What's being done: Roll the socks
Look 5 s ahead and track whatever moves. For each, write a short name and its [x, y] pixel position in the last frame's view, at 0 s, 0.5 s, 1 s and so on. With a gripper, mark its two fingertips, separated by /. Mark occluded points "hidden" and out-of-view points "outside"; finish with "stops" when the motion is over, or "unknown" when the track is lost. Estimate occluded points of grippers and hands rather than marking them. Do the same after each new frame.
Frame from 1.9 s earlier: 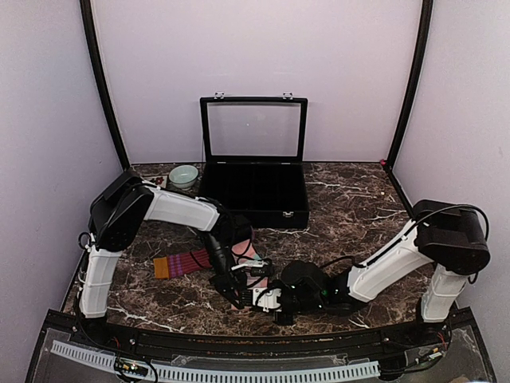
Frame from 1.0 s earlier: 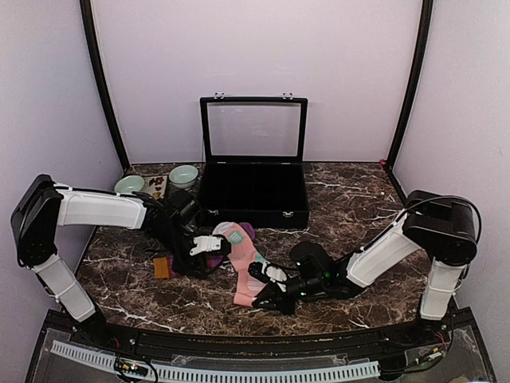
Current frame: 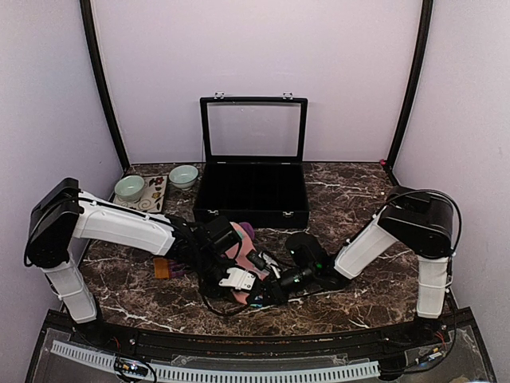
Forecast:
robot's left gripper: [239, 292]/[235, 302] [243, 294]/[241, 298] [247, 294]/[245, 297] [248, 297]/[246, 299] [246, 298]/[245, 300] [246, 302]/[246, 303] [246, 302]/[246, 303] [246, 302]/[245, 304] [242, 300]/[238, 306] [220, 280]/[215, 300] [219, 279]/[214, 301]
robot's right gripper: [251, 304]/[251, 303] [252, 304]/[255, 300] [264, 297]/[277, 284] [301, 245]/[327, 238] [293, 250]/[320, 236] [271, 306]/[277, 280] [254, 311]/[255, 293] [253, 306]/[253, 296] [251, 304]/[252, 300] [250, 302]/[251, 299] [247, 296]/[247, 294]

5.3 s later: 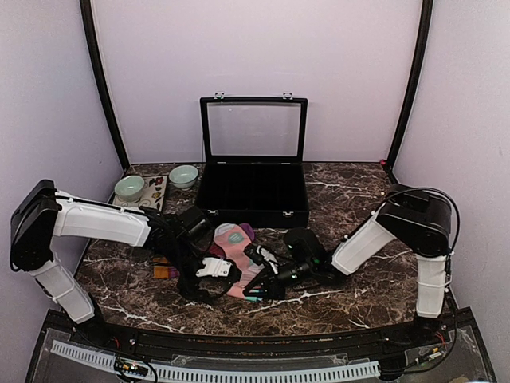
pink sock with teal patches: [241, 261] [244, 262] [245, 262] [244, 262] [245, 262] [245, 262] [249, 262] [254, 262] [256, 264] [255, 266] [252, 267]
robot's left gripper: [220, 281]/[212, 304] [240, 282]/[231, 303] [244, 282]/[236, 303] [243, 280]/[236, 299] [241, 287]/[236, 301] [241, 295]/[240, 296] [252, 295]/[251, 297] [253, 293]/[252, 295] [254, 296]/[253, 297] [253, 298]/[252, 300] [249, 303]/[248, 304]
robot's right gripper: [248, 297]/[248, 295] [251, 299]/[252, 299] [251, 300]/[252, 300] [251, 301]/[252, 300] [251, 301]/[252, 300] [252, 300]/[253, 300] [255, 294]/[267, 287] [292, 272]/[317, 260] [307, 258]/[325, 245] [271, 306]/[276, 284] [258, 307]/[259, 292]

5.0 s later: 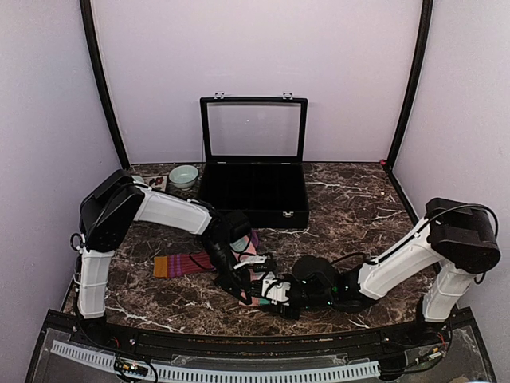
robot's left gripper: [249, 303]/[248, 304] [247, 299]/[242, 308] [241, 284]/[239, 294] [234, 269]/[235, 280] [242, 257]/[245, 270] [213, 243]/[217, 259] [227, 280]/[224, 294] [242, 299]/[236, 313] [244, 297]/[237, 311] [248, 288]/[242, 303] [248, 286]/[242, 302]
robot's right gripper: [257, 307]/[259, 293] [254, 301]/[254, 299] [255, 301]/[255, 300] [254, 306]/[254, 304] [252, 308]/[253, 307] [252, 302]/[252, 301] [257, 301]/[257, 300] stops

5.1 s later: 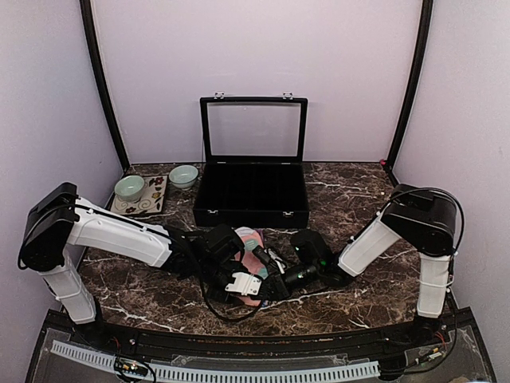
robot's left gripper: [248, 285]/[242, 302] [249, 284]/[243, 301] [247, 291]/[244, 302] [249, 296]/[248, 297] [255, 296]/[254, 298] [256, 297]/[255, 299] [257, 302]/[256, 303] [252, 308]/[251, 309] [251, 307]/[249, 309] [240, 288]/[237, 299] [224, 274]/[223, 291]
robot's right gripper: [256, 301]/[257, 300] [257, 300]/[257, 300] [257, 300]/[257, 300] [261, 298]/[261, 297] [278, 294]/[284, 289] [289, 294]/[294, 280] [270, 307]/[271, 291] [260, 315]/[259, 300] [258, 308]/[258, 303] [258, 307]/[259, 303] [265, 302]/[266, 300]

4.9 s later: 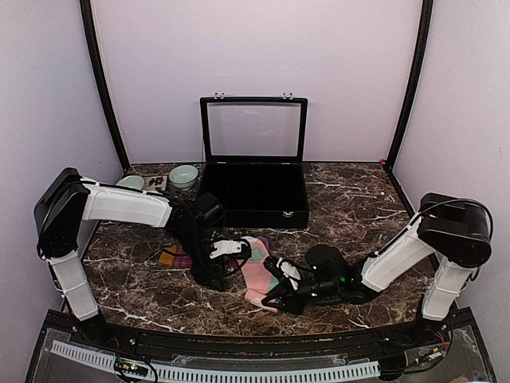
robot's left gripper: [225, 273]/[223, 290] [238, 290]/[232, 307] [245, 291]/[240, 307] [249, 290]/[245, 304] [255, 289]/[249, 304] [256, 292]/[253, 300] [262, 295]/[259, 301] [264, 296]/[261, 301] [263, 294]/[261, 299] [262, 296]/[260, 299] [259, 300]/[257, 303]
robot's right gripper: [265, 302]/[266, 300] [260, 301]/[261, 299] [260, 302]/[262, 301] [260, 301]/[262, 301] [261, 300]/[262, 300] [261, 299]/[262, 299] [267, 299]/[273, 297] [286, 293]/[304, 282] [309, 262]/[332, 254] [276, 305]/[284, 284] [267, 310]/[268, 293]

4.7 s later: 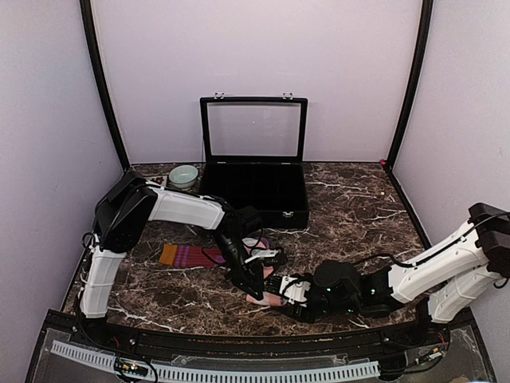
pink sock with teal patches: [261, 272] [258, 273] [255, 272] [252, 268] [251, 267] [250, 267] [250, 266] [250, 265] [251, 264] stops
robot's left gripper: [261, 297]/[259, 300] [258, 300]/[256, 303] [255, 298]/[251, 305] [241, 278]/[238, 295] [227, 264]/[226, 290] [222, 275]/[218, 301] [216, 259]/[217, 286] [221, 258]/[218, 287] [249, 279]/[242, 303] [251, 283]/[249, 289] [254, 281]/[253, 285]
robot's right gripper: [271, 308]/[276, 287] [263, 309]/[265, 294] [259, 302]/[259, 298] [252, 292]/[254, 289] [254, 291]/[255, 288] [255, 289]/[257, 288] [257, 289]/[258, 288] [257, 289]/[259, 289] [258, 290]/[259, 290] [259, 287]/[261, 287] [274, 271]/[286, 267]

